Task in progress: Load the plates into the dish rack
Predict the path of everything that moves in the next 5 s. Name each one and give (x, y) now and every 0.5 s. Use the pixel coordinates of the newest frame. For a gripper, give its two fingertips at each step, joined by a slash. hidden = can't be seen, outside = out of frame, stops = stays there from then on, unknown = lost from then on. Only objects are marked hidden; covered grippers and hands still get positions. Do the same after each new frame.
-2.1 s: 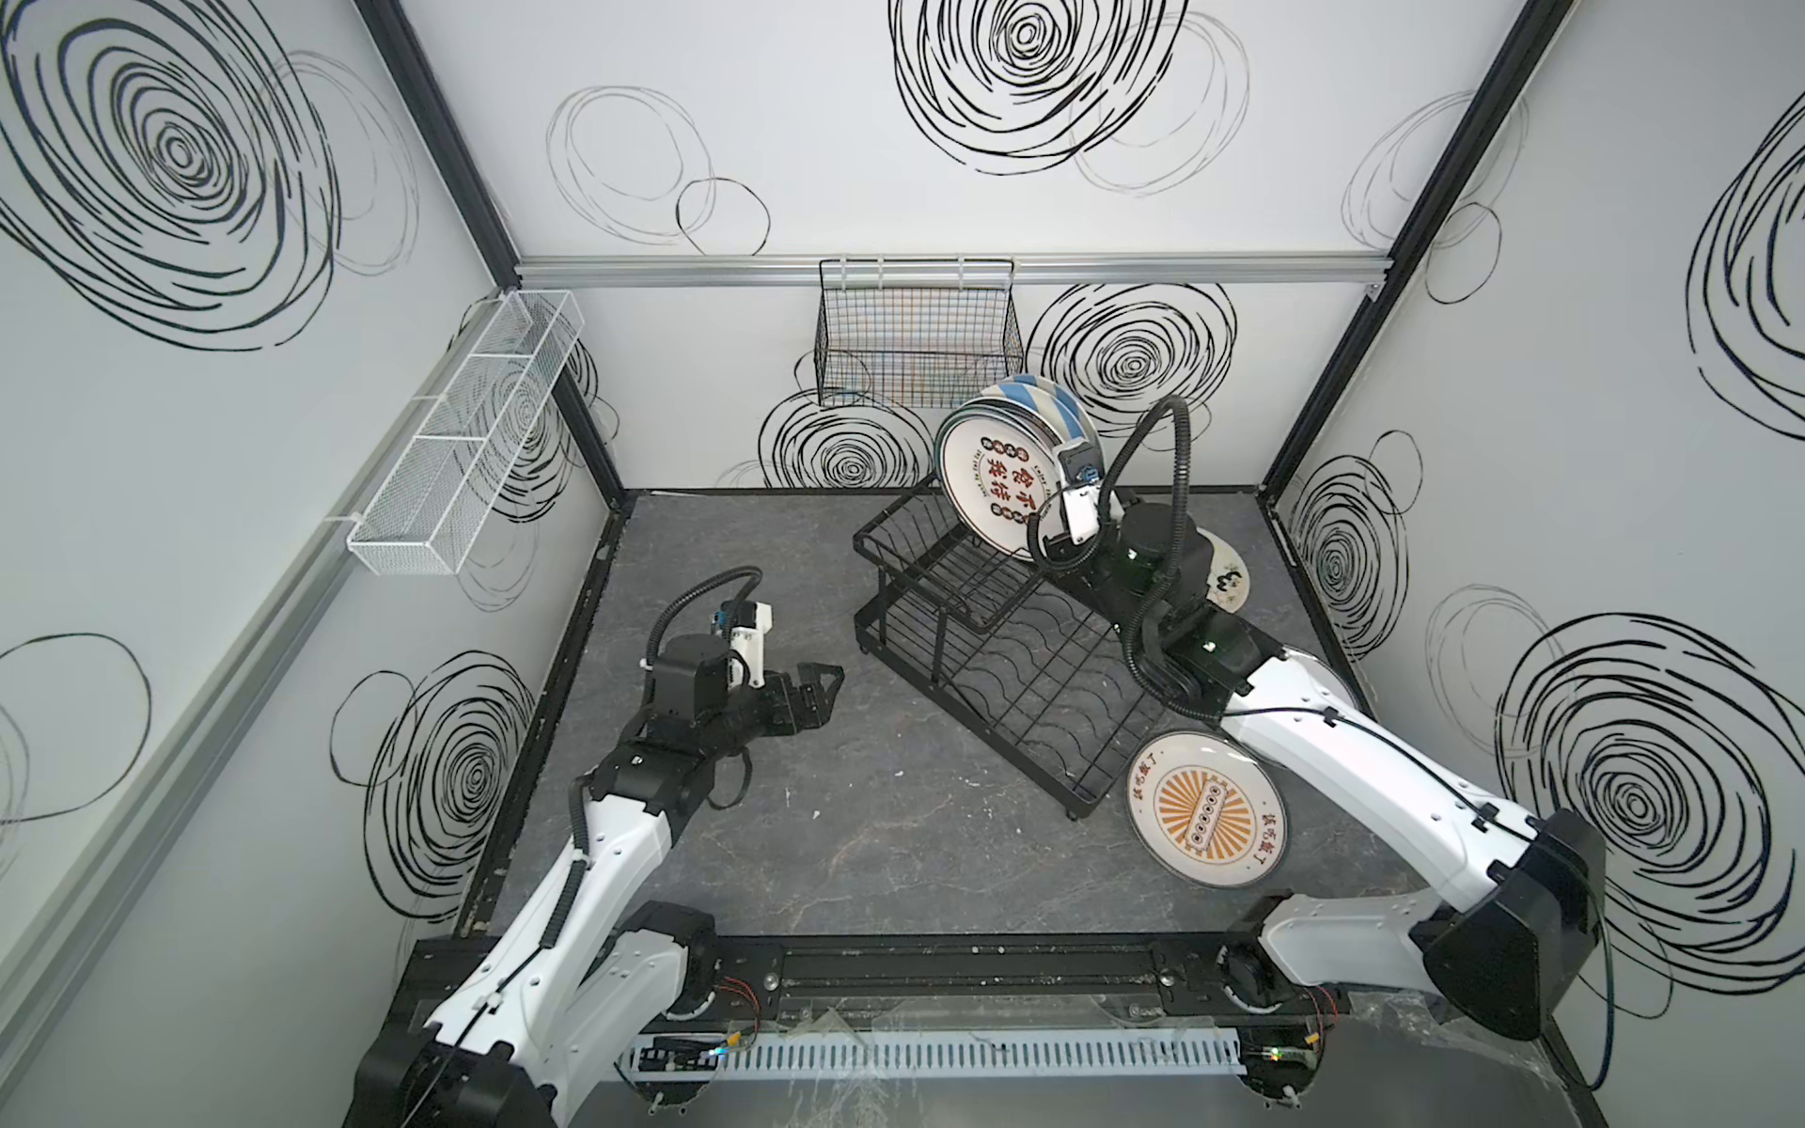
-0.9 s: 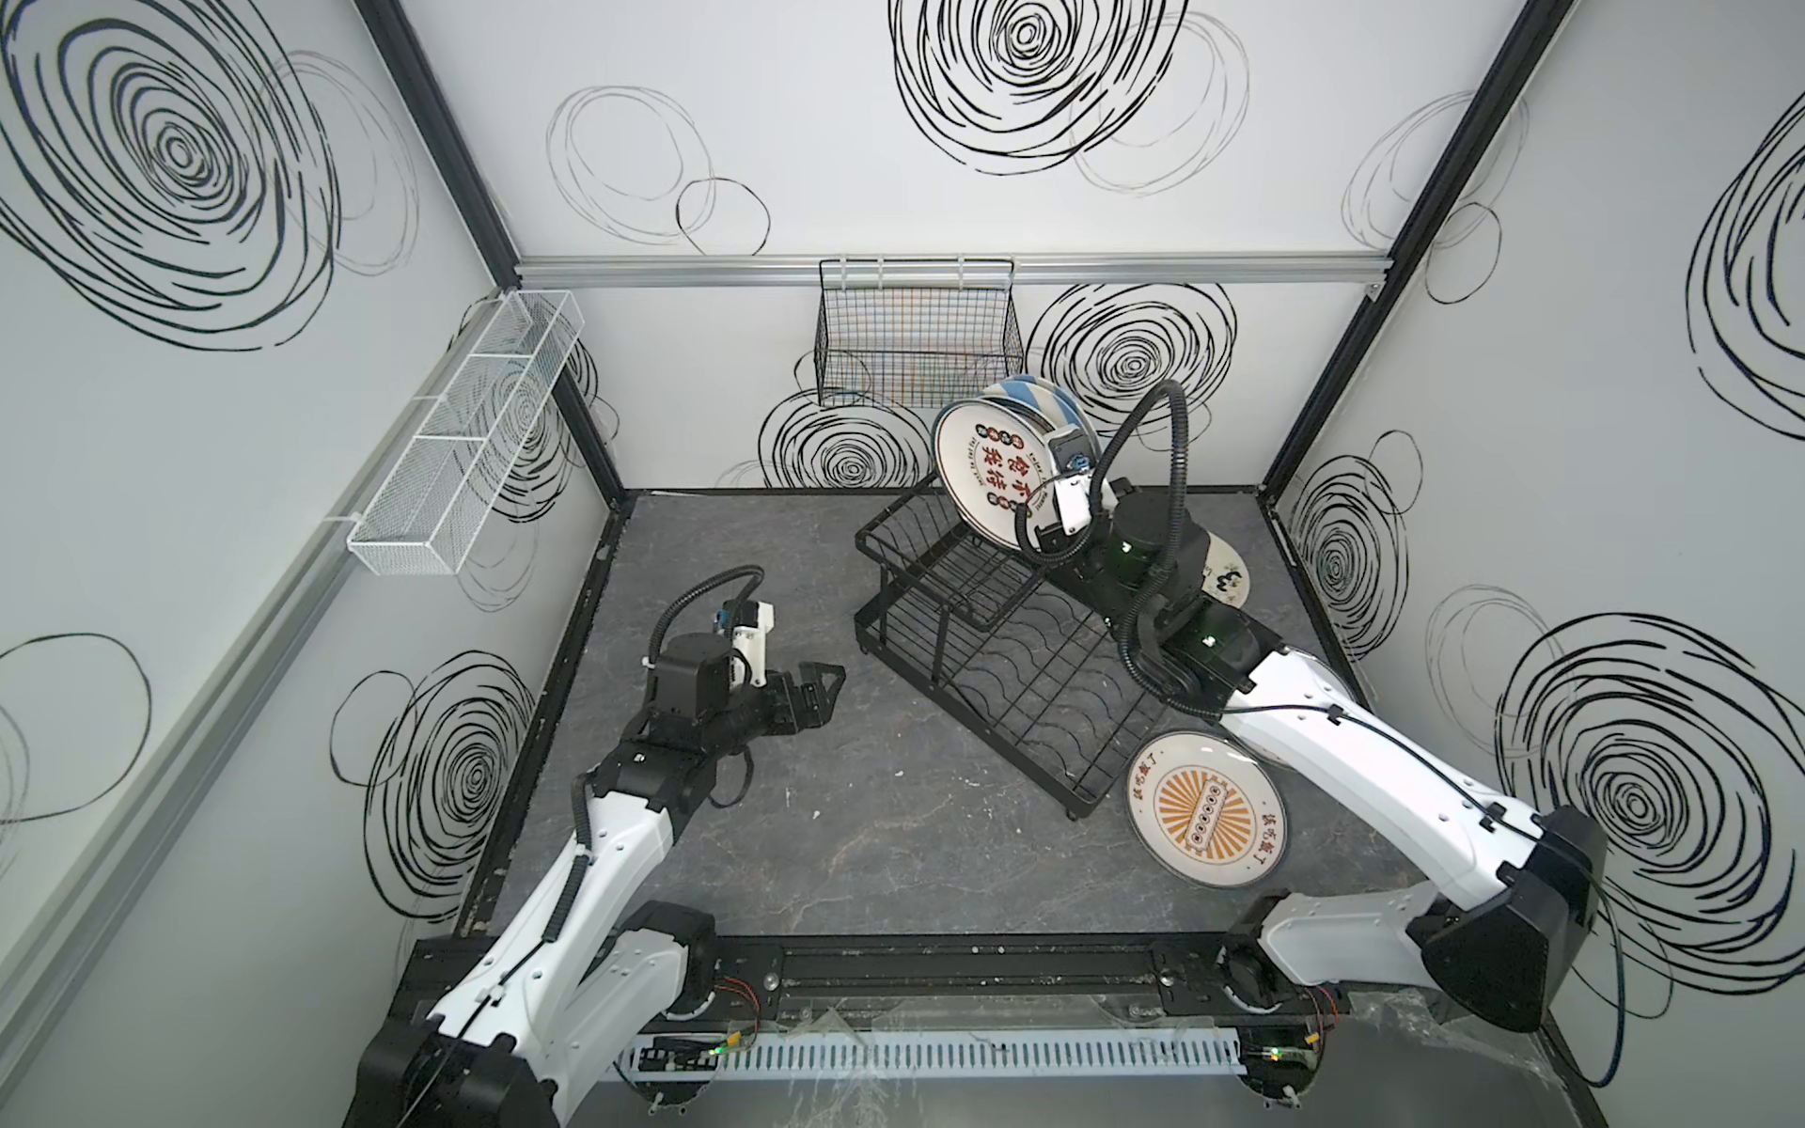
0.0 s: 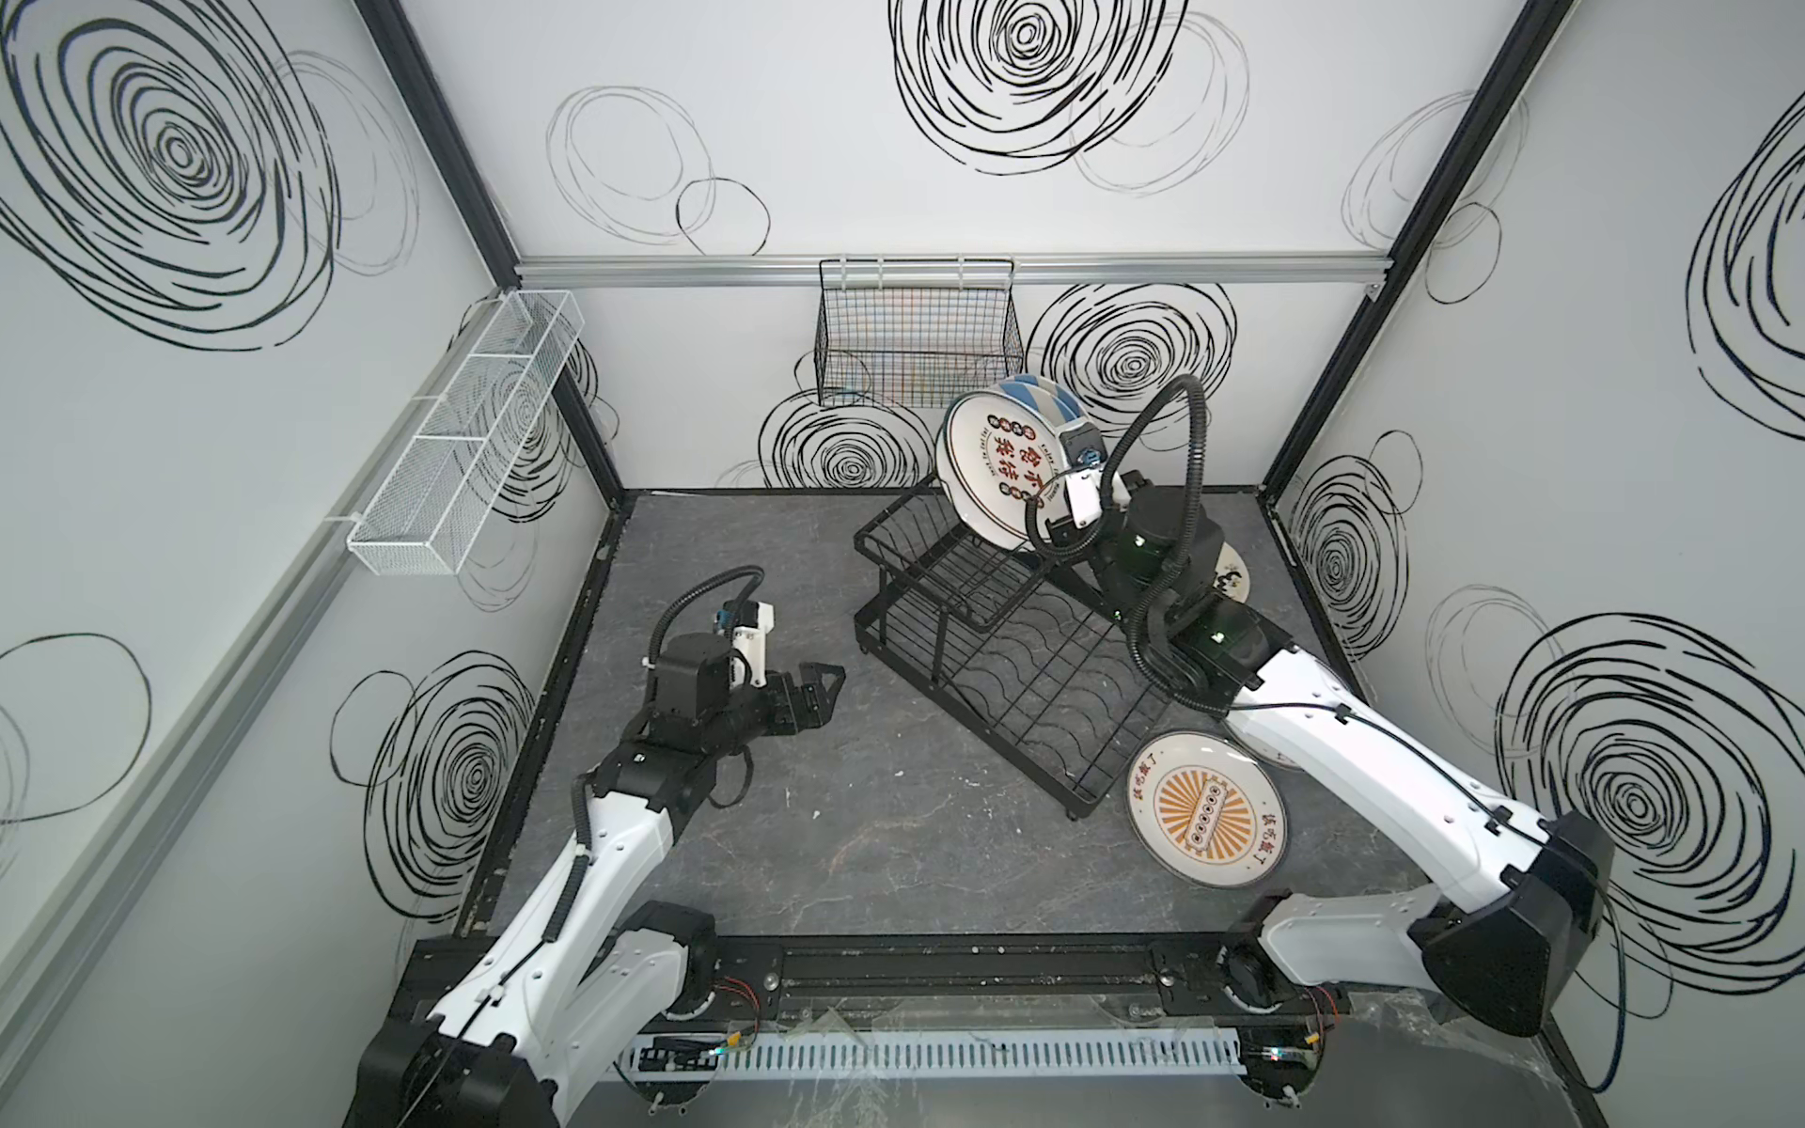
robot's left gripper: (789, 677)/(844, 674) (790, 676)/(845, 674) (796, 670)/(849, 667) (816, 652)/(870, 650) (822, 642)/(877, 640) (823, 635)/(879, 632) (843, 630)/(900, 635) (843, 642)/(899, 646) (828, 660)/(883, 658) stops
robot's right gripper: (1065, 462)/(1068, 461) (1057, 481)/(1060, 480) (1039, 487)/(1042, 486) (1025, 488)/(1058, 473) (1064, 482)/(1129, 463) (1097, 642)/(1161, 636) (1153, 697)/(1210, 722) (1169, 683)/(1219, 709) (1158, 628)/(1207, 638) (1143, 616)/(1183, 614) (1132, 610)/(1162, 606)

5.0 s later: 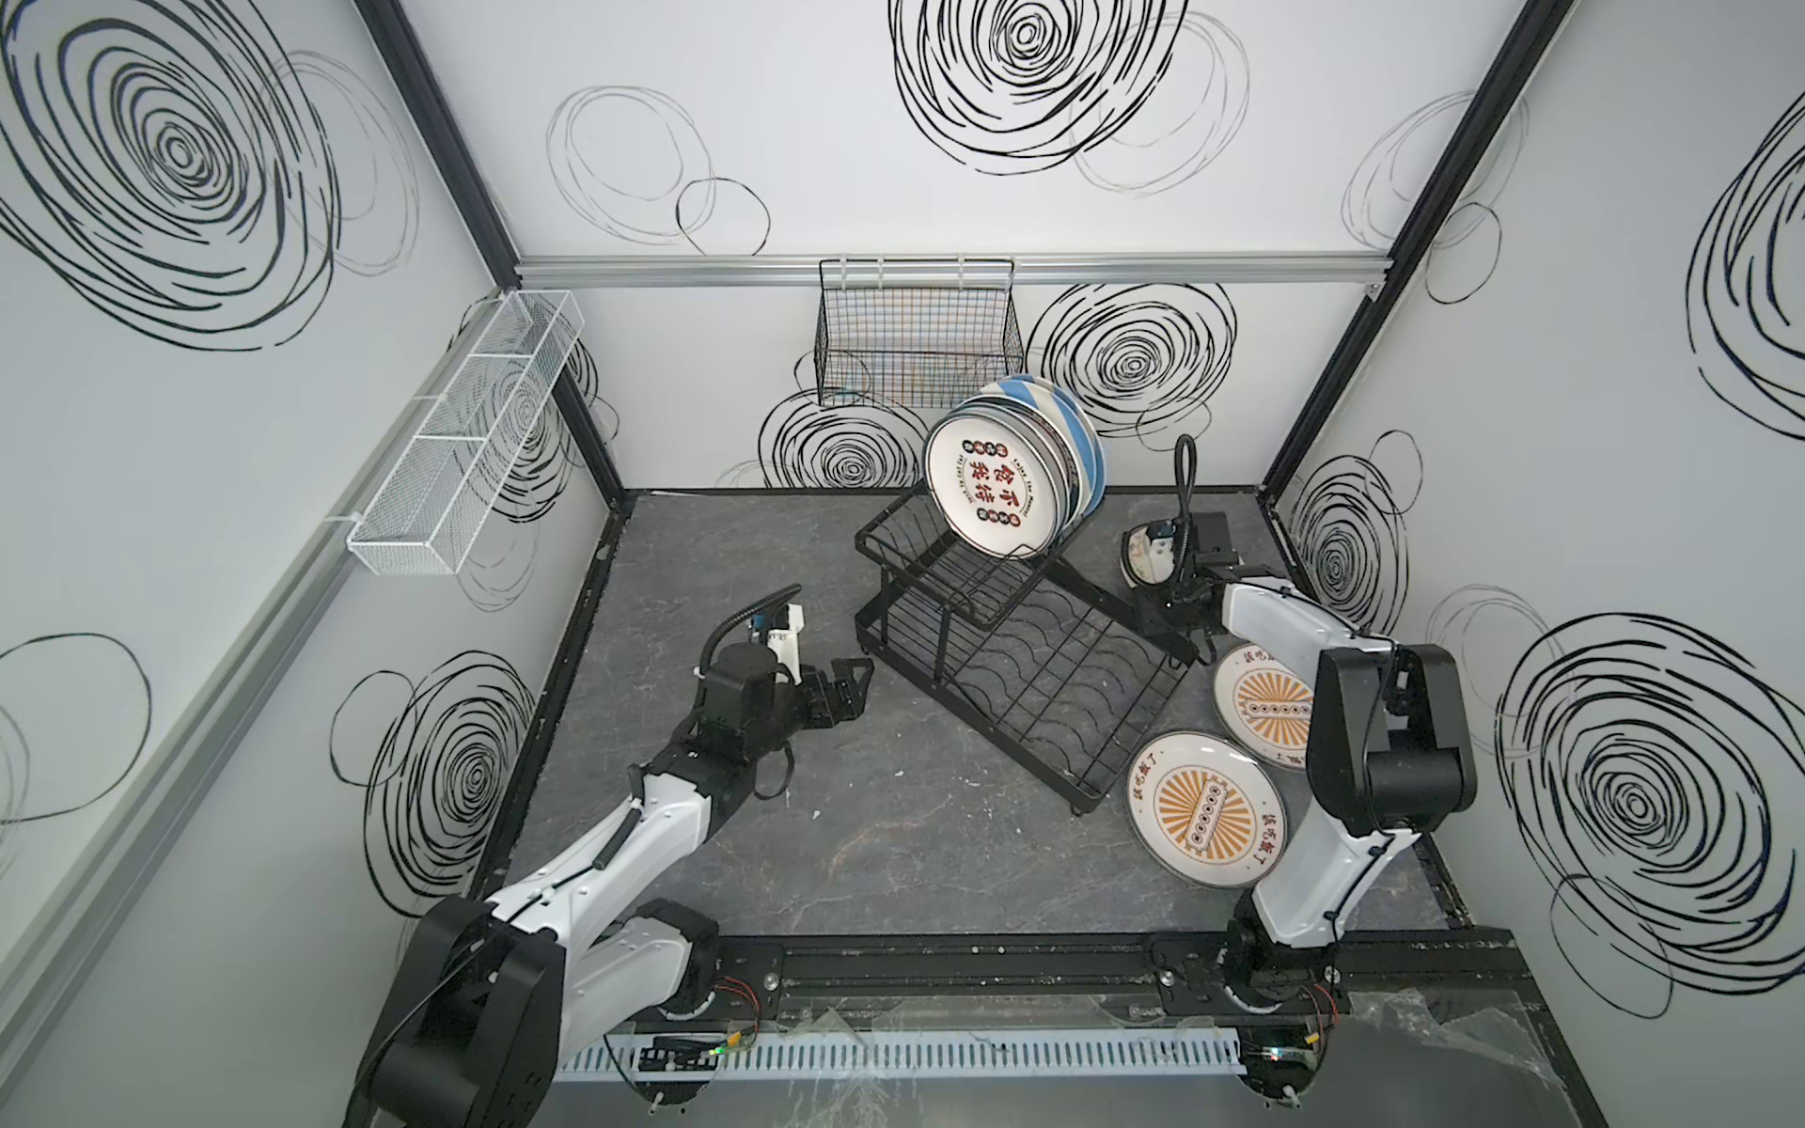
white plate with red characters: (990, 488) (990, 488) (986, 487) (955, 481) (883, 474) (890, 478) (917, 499) stops
black wire dish rack: (1012, 637) (1012, 637) (1008, 637) (976, 636) (914, 632) (921, 642) (942, 663) stops
robot's left gripper: (819, 670)/(871, 664) (815, 672)/(868, 666) (811, 674)/(864, 668) (800, 676)/(854, 668) (794, 679)/(848, 670) (814, 690)/(869, 684) (854, 761)/(909, 761) (854, 784)/(910, 784) (857, 792)/(912, 792) stops
robot's right gripper: (1132, 610)/(1162, 606) (1119, 619)/(1157, 612) (1124, 615)/(1136, 612) (1091, 620)/(1099, 616) (1037, 638)/(1037, 638) (1048, 649)/(1048, 649) (1071, 676)/(1071, 676) (1077, 638)/(1095, 630) (1135, 516)/(1192, 513) (1080, 462)/(1128, 460) (1051, 469)/(1078, 467)

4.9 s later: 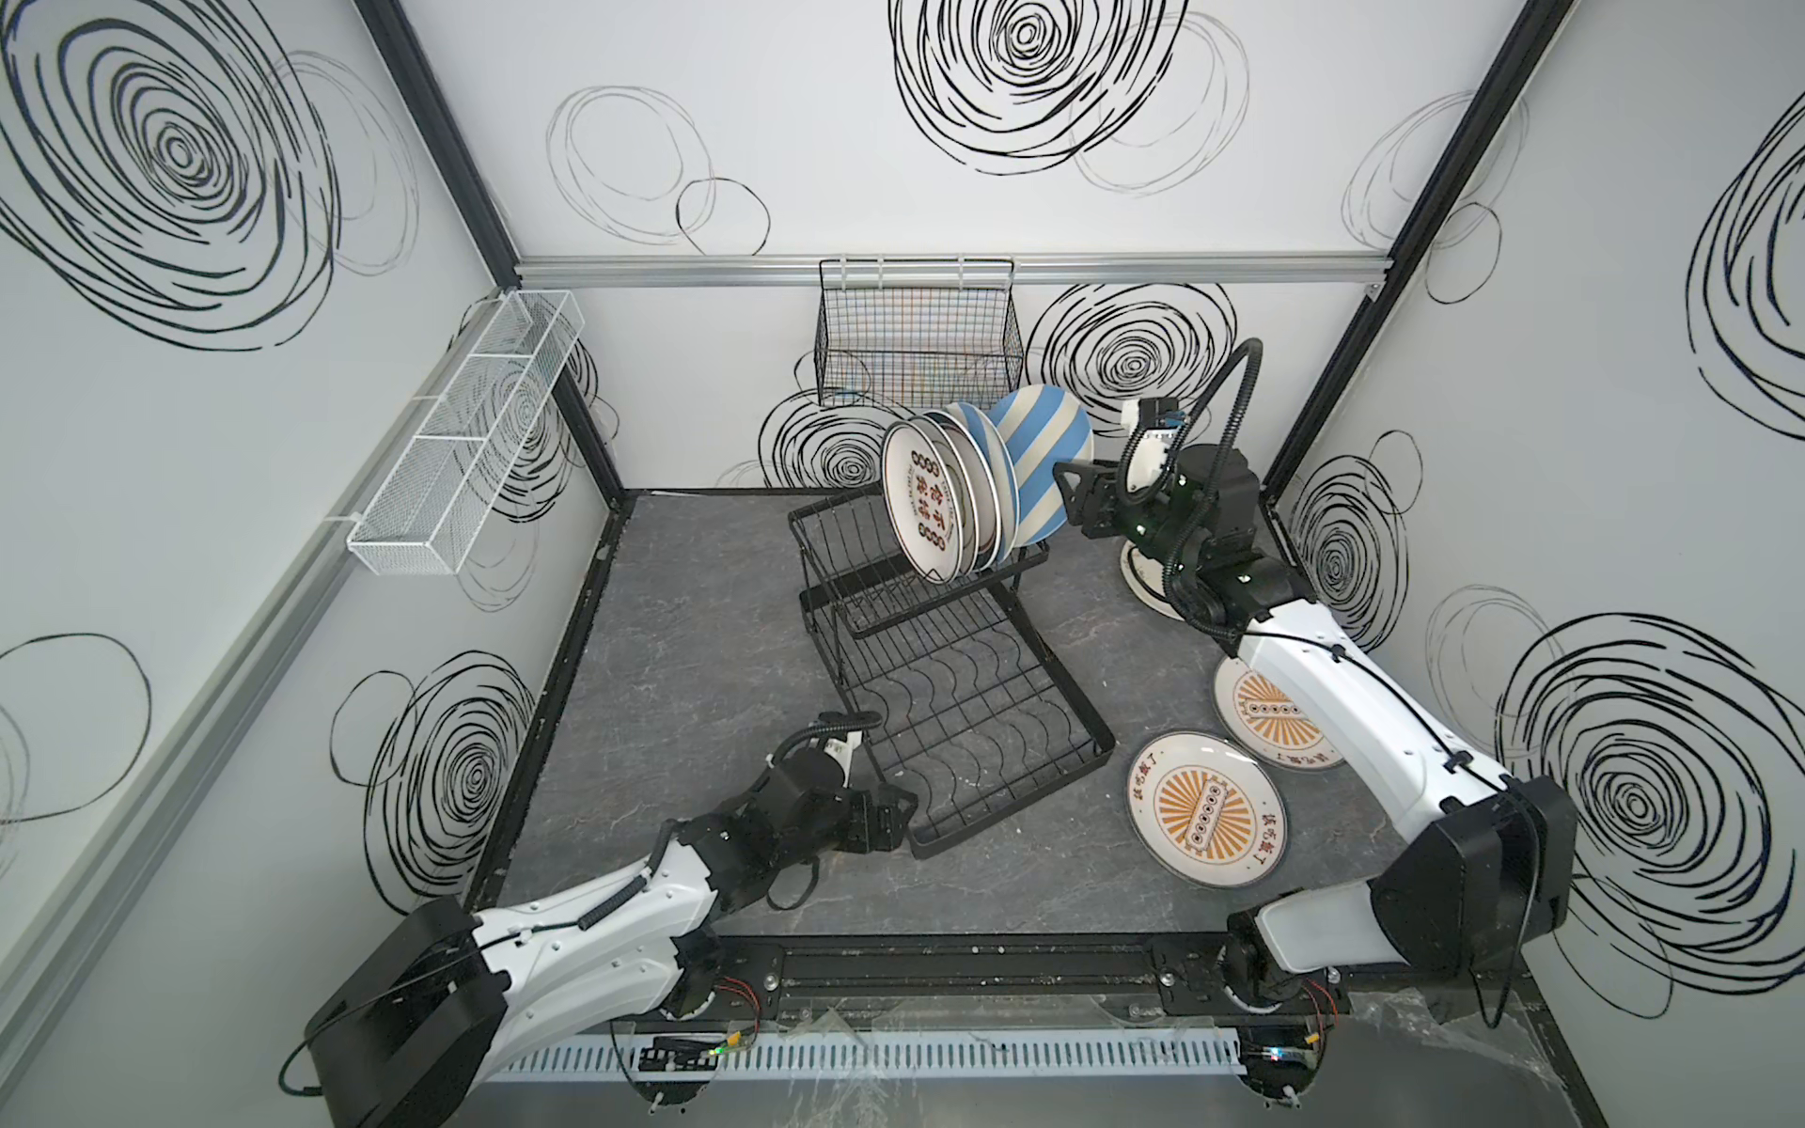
blue striped plate: (1038, 465) (1012, 460) (1007, 457) (996, 446) (1003, 444) (1010, 443) (1016, 451) (1018, 458) (1018, 469) stops
robot's left gripper: (862, 797)/(917, 802) (869, 799)/(924, 809) (880, 803)/(935, 818) (884, 806)/(939, 822) (883, 805)/(938, 821) (879, 803)/(935, 818) (876, 802)/(932, 817) (874, 801)/(930, 816) (874, 801)/(930, 815) (862, 790)/(919, 800) (781, 692)/(836, 679)
robot's right gripper: (1054, 466)/(1087, 463) (1049, 456)/(1053, 455) (1040, 454)/(1042, 454) (1032, 444)/(1034, 444) (1036, 451)/(1039, 451) (1046, 439)/(1049, 438) (1056, 441)/(1059, 440) (1052, 451)/(1055, 450) (1054, 461)/(1056, 461) (1032, 458)/(1077, 447) (1113, 563)/(1173, 565)

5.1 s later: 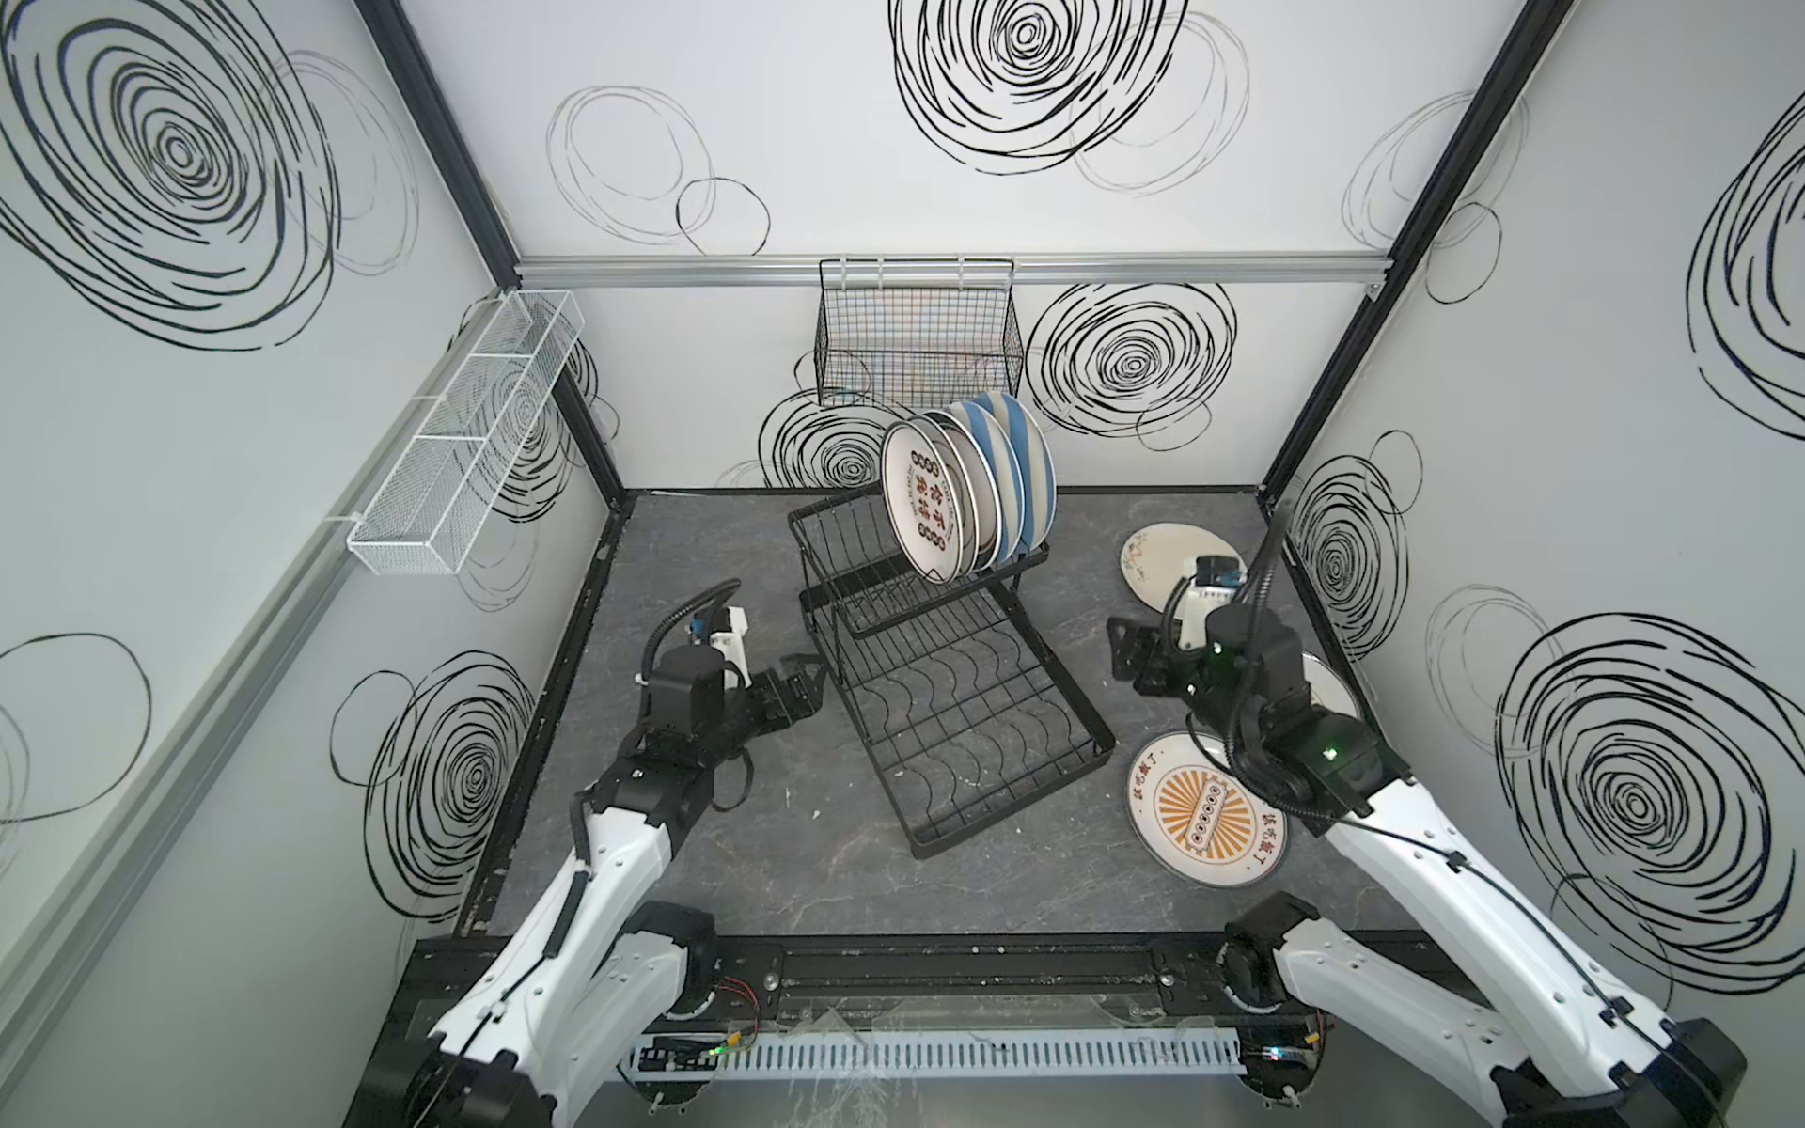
white plate with red characters: (922, 502) (922, 502) (918, 500) (900, 491) (877, 479) stops
black wire dish rack: (945, 668) (945, 668) (939, 666) (914, 654) (883, 634) stops
blue striped plate: (1018, 474) (1018, 474) (1015, 475) (999, 477) (976, 479) stops
orange sunburst plate: (1207, 809) (1207, 809) (1207, 809) (1207, 809) (1207, 809) (1205, 809) (1185, 801) (1131, 778) stops
robot's left gripper: (773, 678)/(826, 661) (773, 674)/(824, 657) (779, 710)/(831, 695) (778, 714)/(830, 699) (791, 707)/(848, 699) (850, 726)/(906, 734) (856, 728)/(912, 738) (849, 727)/(906, 736) (837, 719)/(894, 724) stops
robot's right gripper: (1104, 624)/(1161, 629) (1082, 728)/(1141, 739) (1034, 727)/(1091, 727) (977, 753)/(1031, 744) (999, 702)/(1060, 701) (1096, 772)/(1158, 792) (1061, 757)/(1117, 776) (992, 709)/(1044, 717) (1087, 699)/(1144, 718) (1156, 756)/(1215, 793) (1141, 763)/(1192, 802)

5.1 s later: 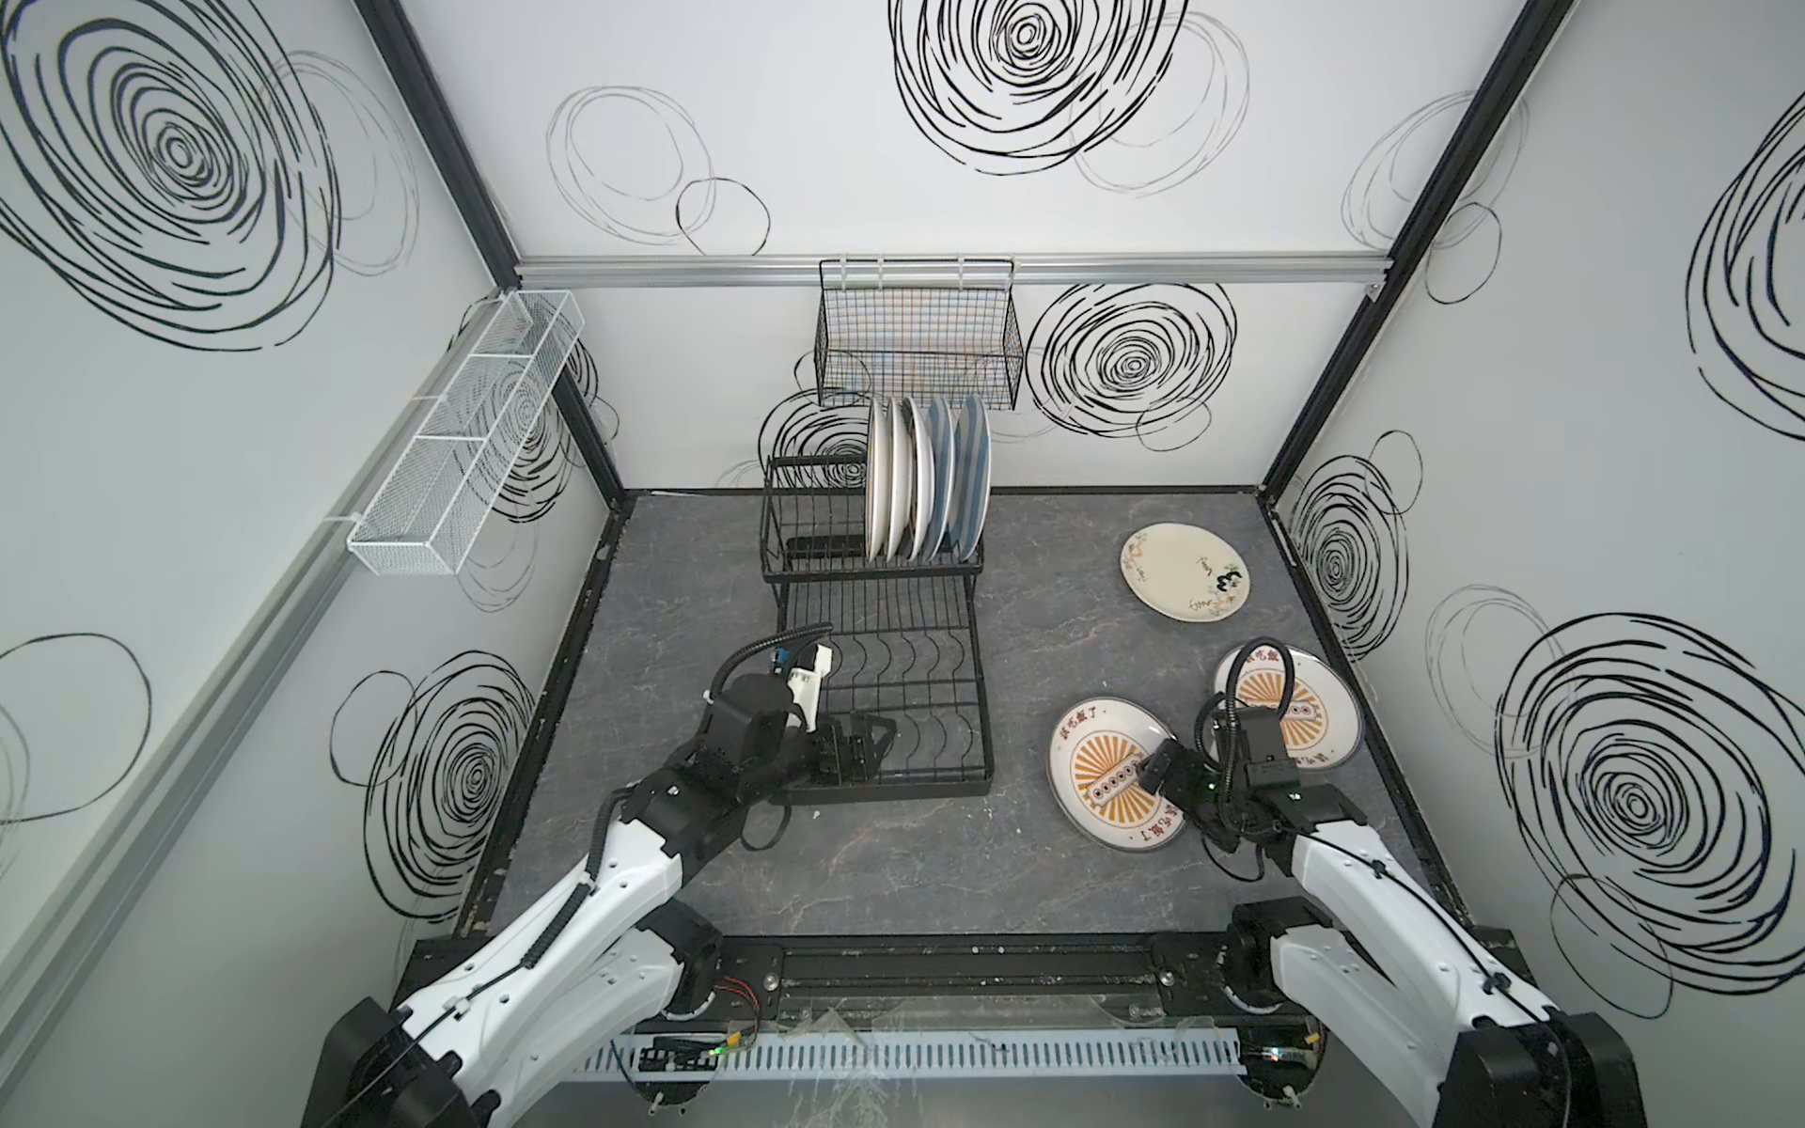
black wire dish rack: (874, 632) (874, 632) (874, 632) (874, 632) (874, 632) (874, 632) (874, 632) (893, 638) (917, 646) stops
orange sunburst plate: (1120, 773) (1110, 768) (1100, 763) (1087, 754) (1087, 739) (1110, 698) (1132, 657) (1073, 551) (993, 429) (904, 444) (890, 468)
robot's left gripper: (839, 721)/(894, 726) (869, 717)/(924, 730) (835, 709)/(892, 709) (770, 728)/(827, 708) (776, 729)/(832, 710) (737, 745)/(798, 719) (763, 760)/(822, 738) (840, 789)/(901, 788) (821, 758)/(880, 750) (797, 726)/(855, 715) (791, 722)/(847, 713)
robot's right gripper: (1135, 767)/(1183, 805) (1125, 765)/(1170, 800) (1135, 771)/(1156, 793) (1138, 778)/(1145, 786) (1149, 757)/(1151, 759) (1167, 726)/(1169, 728) (1190, 669)/(1192, 670) (1245, 542)/(1248, 543) (1066, 422)/(1070, 422) (938, 456)/(942, 456) (923, 489)/(927, 489)

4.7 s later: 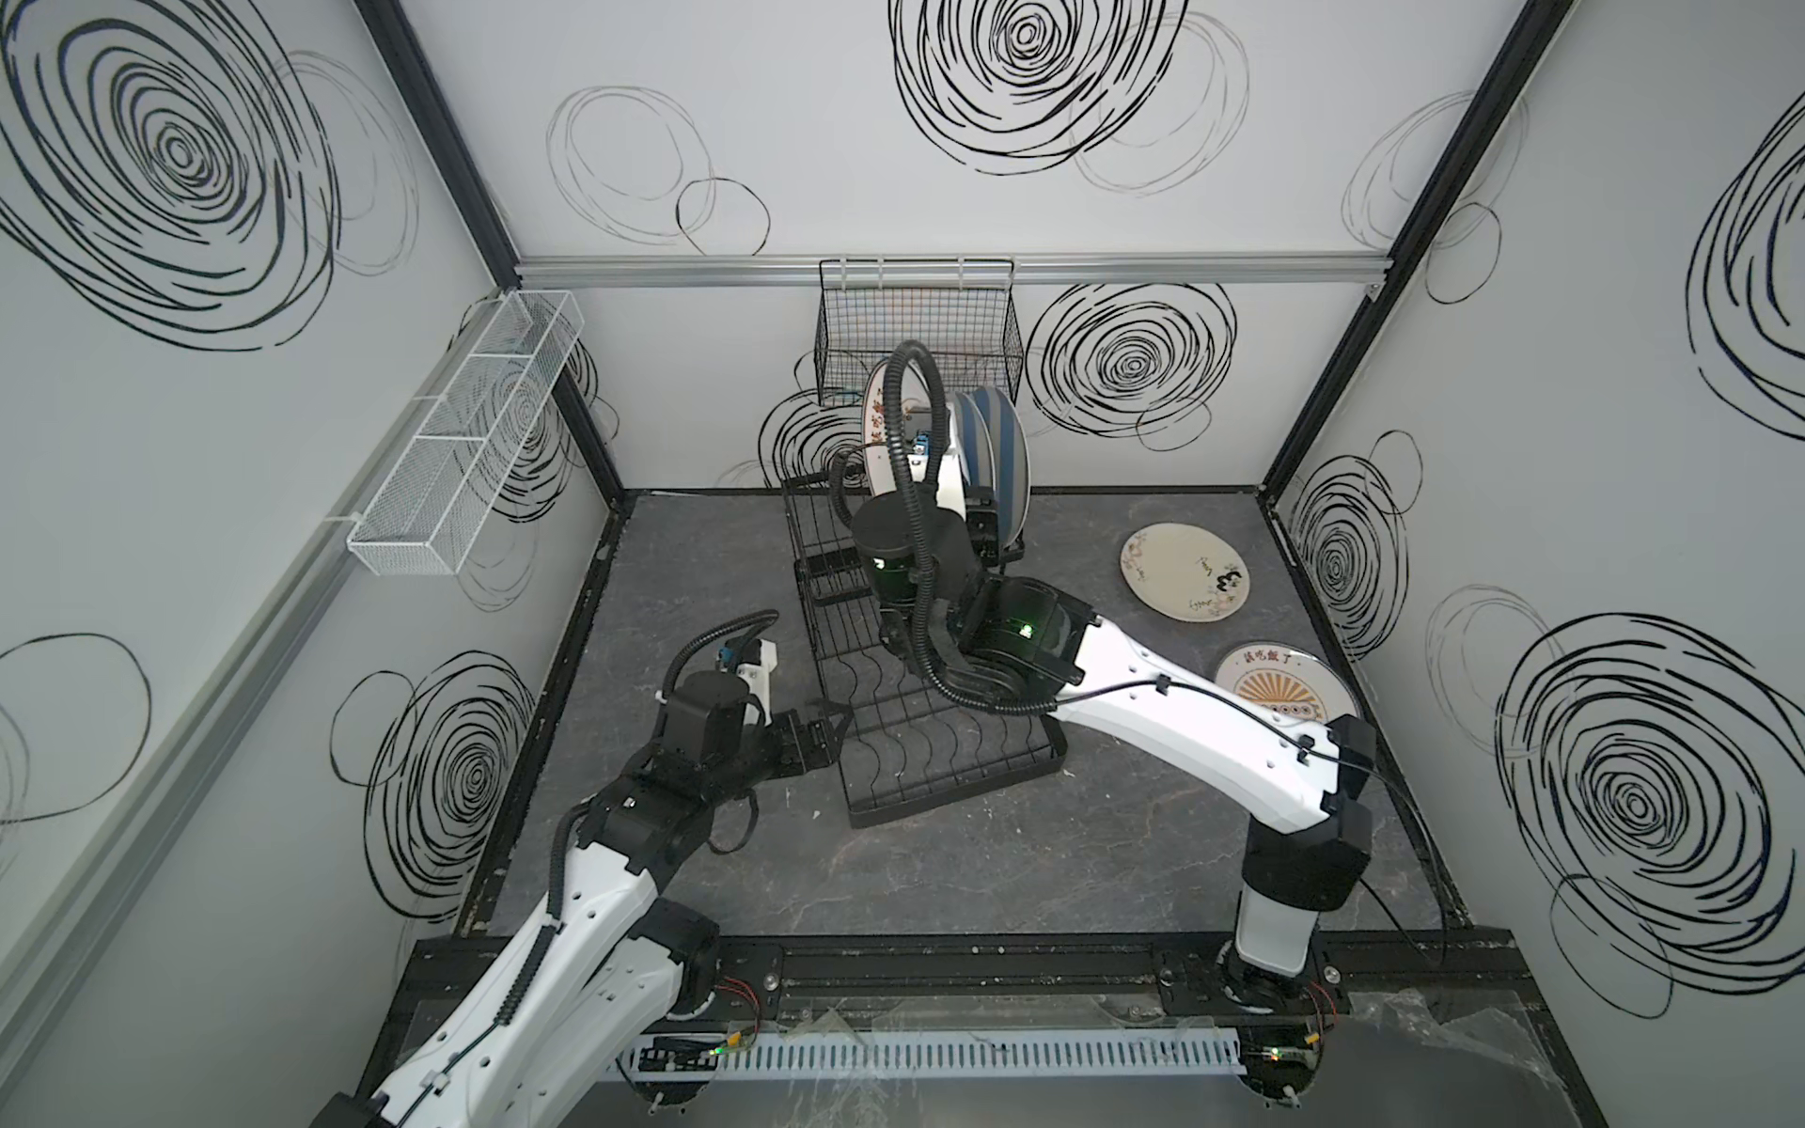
orange sunburst plate: (897, 451) (886, 479) stops
orange sunburst plate: (1286, 705) (1286, 705) (1286, 705) (1286, 705) (1286, 705) (1286, 705) (1286, 705) (1286, 705) (1260, 709) (1228, 714) (1196, 719)
robot's left gripper: (793, 721)/(850, 712) (791, 721)/(846, 714) (787, 719)/(843, 712) (789, 719)/(844, 713) (786, 719)/(842, 712) (781, 713)/(839, 710) (852, 770)/(911, 785) (880, 753)/(939, 772) (871, 747)/(931, 763) stops
robot's right gripper: (940, 462)/(944, 463) (921, 491)/(925, 491) (913, 492)/(916, 492) (908, 488)/(911, 488) (880, 477)/(915, 475) (954, 467)/(1020, 464) (1215, 632)/(1280, 658) (1196, 708)/(1253, 737) (1179, 697)/(1235, 724) (1143, 684)/(1196, 708) (1082, 676)/(1130, 696)

